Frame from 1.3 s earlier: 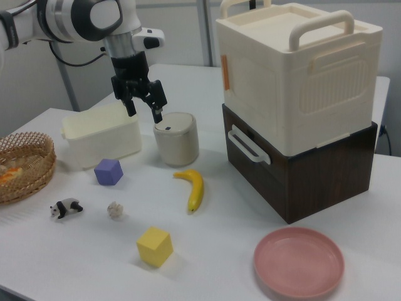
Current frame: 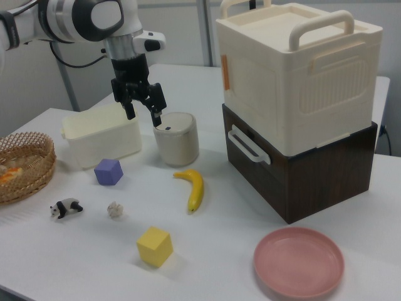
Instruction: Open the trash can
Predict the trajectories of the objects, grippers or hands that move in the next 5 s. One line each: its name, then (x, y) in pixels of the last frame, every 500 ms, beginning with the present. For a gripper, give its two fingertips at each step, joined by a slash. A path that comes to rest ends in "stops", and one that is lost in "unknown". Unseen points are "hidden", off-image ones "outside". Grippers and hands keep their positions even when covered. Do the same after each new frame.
gripper: (158, 124)/(134, 118) (158, 124)/(134, 118) (158, 126)/(134, 120) (157, 128)/(133, 122) (158, 130)/(133, 124) (152, 130)/(128, 126) (148, 126)/(138, 124) (171, 107)/(165, 106) (170, 116)/(166, 115) (172, 125)/(169, 125) (175, 120)/(171, 119)

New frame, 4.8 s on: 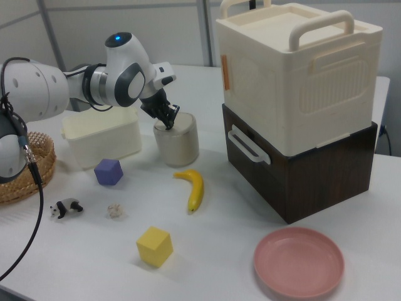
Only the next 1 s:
gripper: (173, 125)/(169, 125) (168, 101)/(159, 100) (145, 113)/(119, 108)

